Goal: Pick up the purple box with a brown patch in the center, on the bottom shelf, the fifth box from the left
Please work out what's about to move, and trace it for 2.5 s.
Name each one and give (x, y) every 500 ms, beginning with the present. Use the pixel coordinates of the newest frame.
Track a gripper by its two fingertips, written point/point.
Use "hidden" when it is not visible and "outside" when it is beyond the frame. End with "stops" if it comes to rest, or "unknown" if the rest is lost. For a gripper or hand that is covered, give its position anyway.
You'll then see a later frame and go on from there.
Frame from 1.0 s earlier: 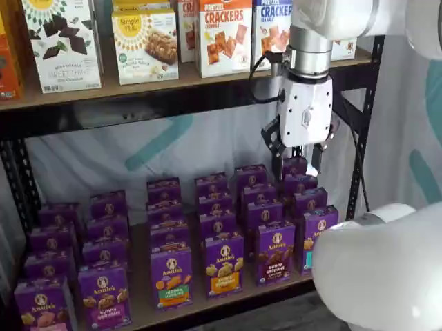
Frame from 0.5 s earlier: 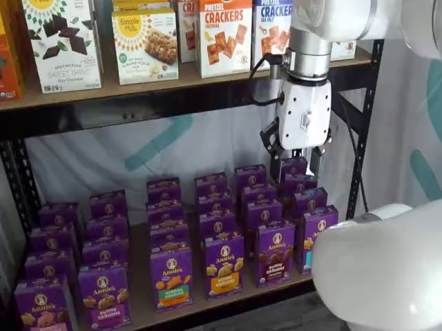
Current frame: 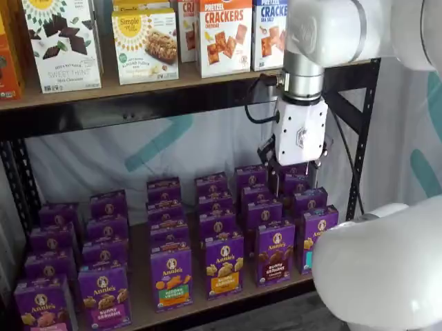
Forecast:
white robot gripper with black fingers: (275, 197)/(312, 190) (267, 214)/(304, 207) (262, 234)/(300, 226) (257, 253)/(295, 245) (256, 262)/(292, 254) (255, 260)/(289, 252)

